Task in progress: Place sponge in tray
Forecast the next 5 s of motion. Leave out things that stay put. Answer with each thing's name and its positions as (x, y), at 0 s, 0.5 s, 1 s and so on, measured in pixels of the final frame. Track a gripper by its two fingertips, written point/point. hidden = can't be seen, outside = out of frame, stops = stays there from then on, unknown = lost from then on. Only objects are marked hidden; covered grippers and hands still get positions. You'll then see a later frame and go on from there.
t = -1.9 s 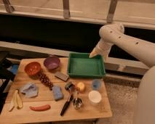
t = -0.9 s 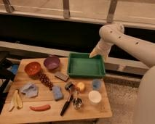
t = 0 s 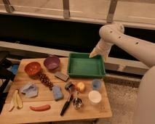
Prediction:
robot's right gripper: (92, 57)/(107, 62) (91, 56)/(106, 60) (76, 63)/(91, 62) (64, 71)/(80, 68) (61, 72)/(77, 69) (43, 81)/(59, 75) (37, 84)/(54, 78) (36, 87)/(52, 81) (40, 93)/(54, 88) (43, 94)/(57, 89) (43, 93)/(58, 89)

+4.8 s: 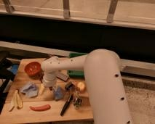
robot's right gripper: (43, 94)/(57, 89) (46, 90)/(60, 86) (46, 90)/(60, 86) (54, 84)/(68, 82) (55, 86)/(69, 84) (53, 83)/(68, 80) (49, 80)/(65, 76) (48, 86)/(62, 82) (48, 88)/(62, 84) (50, 88)/(64, 85) (52, 88)/(66, 85)

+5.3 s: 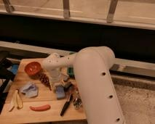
blue sponge: (60, 92) (61, 89) (62, 82) (64, 76) (67, 71) (71, 68) (75, 65) (78, 63) stops
robot's right gripper: (54, 88)/(65, 85) (58, 88)/(60, 87) (58, 85)/(59, 85) (61, 74)/(62, 74) (72, 61)/(72, 61) (75, 59)/(76, 59) (77, 62)/(78, 62) (79, 58)/(81, 59) (78, 58)/(84, 59) (80, 58)/(82, 59) (80, 59)/(82, 59)

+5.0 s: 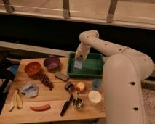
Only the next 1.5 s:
robot's right gripper: (80, 59)/(82, 59) (80, 59)/(82, 59) (76, 58)/(86, 60) (74, 57)/(88, 60)

